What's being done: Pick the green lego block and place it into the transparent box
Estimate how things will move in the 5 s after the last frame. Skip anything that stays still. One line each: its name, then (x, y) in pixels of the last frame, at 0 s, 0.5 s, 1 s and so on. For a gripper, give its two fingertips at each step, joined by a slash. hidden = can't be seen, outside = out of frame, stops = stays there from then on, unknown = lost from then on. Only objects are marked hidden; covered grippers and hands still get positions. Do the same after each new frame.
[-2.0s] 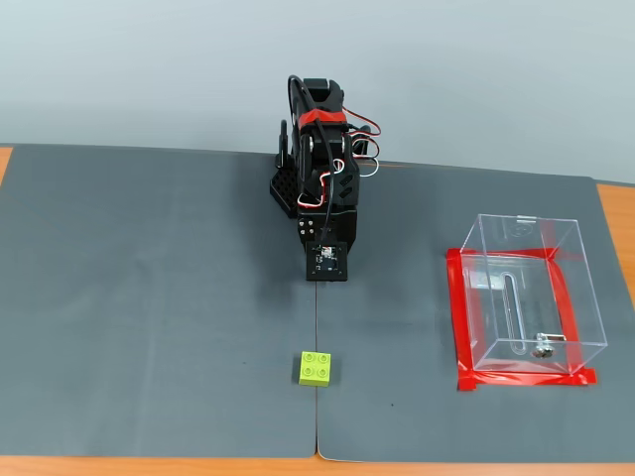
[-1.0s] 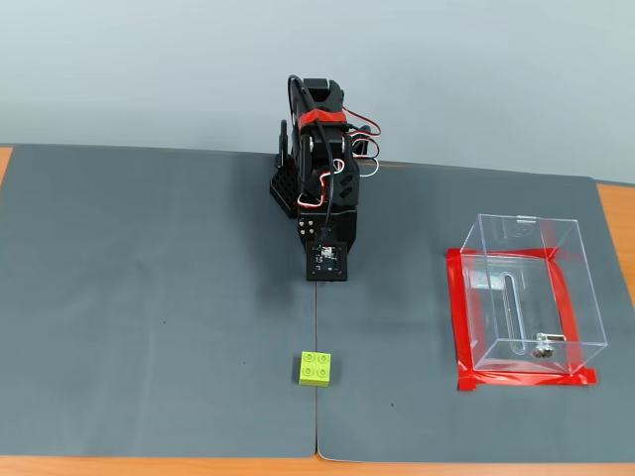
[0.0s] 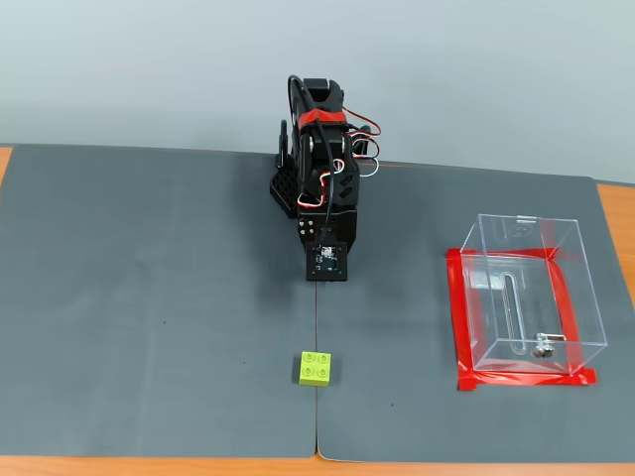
gripper: (320, 282)/(321, 283) (320, 282)/(321, 283) (320, 282)/(321, 283) (322, 278)/(322, 279) (326, 291)/(327, 293) (329, 315)/(330, 318) (330, 335)/(337, 358) (329, 348)/(336, 372) (344, 360)/(353, 385) (339, 360)/(347, 386) (333, 363)/(341, 389)

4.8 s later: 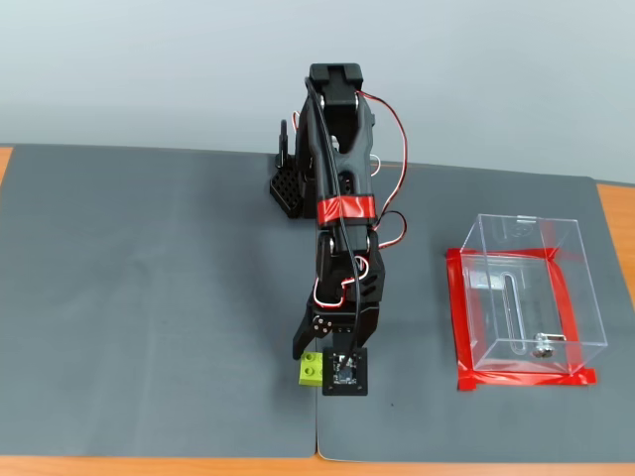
green lego block: (315, 368) (315, 368) (315, 368) (325, 369) (322, 368) (324, 354) (365, 323) (450, 296) (519, 258) (530, 262) (510, 291)
gripper: (337, 361)/(344, 387) (331, 365)/(338, 392) (333, 367)/(340, 394) (332, 367)/(336, 382) (329, 370)/(332, 384) (329, 357)/(334, 368) (350, 329)/(357, 337) (449, 304)/(464, 307) (516, 257)/(534, 257) (528, 259)/(547, 259) (542, 251)/(567, 250)

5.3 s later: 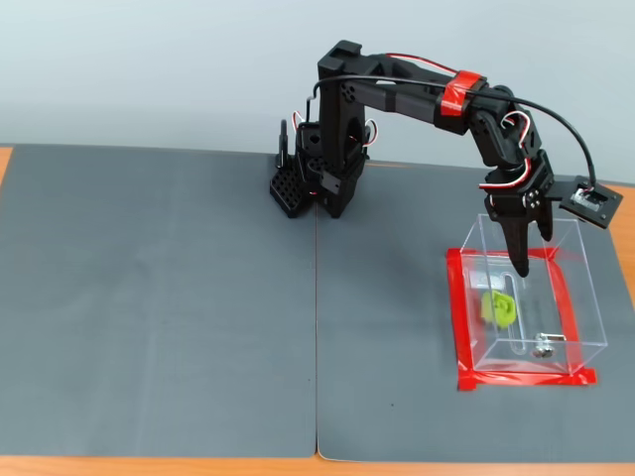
gripper: (542, 251)/(580, 249) (530, 247)/(548, 246) (442, 260)/(443, 260) (345, 254)/(345, 254) (320, 282)/(320, 282) (317, 292)/(317, 292) (315, 279)/(315, 280) stops

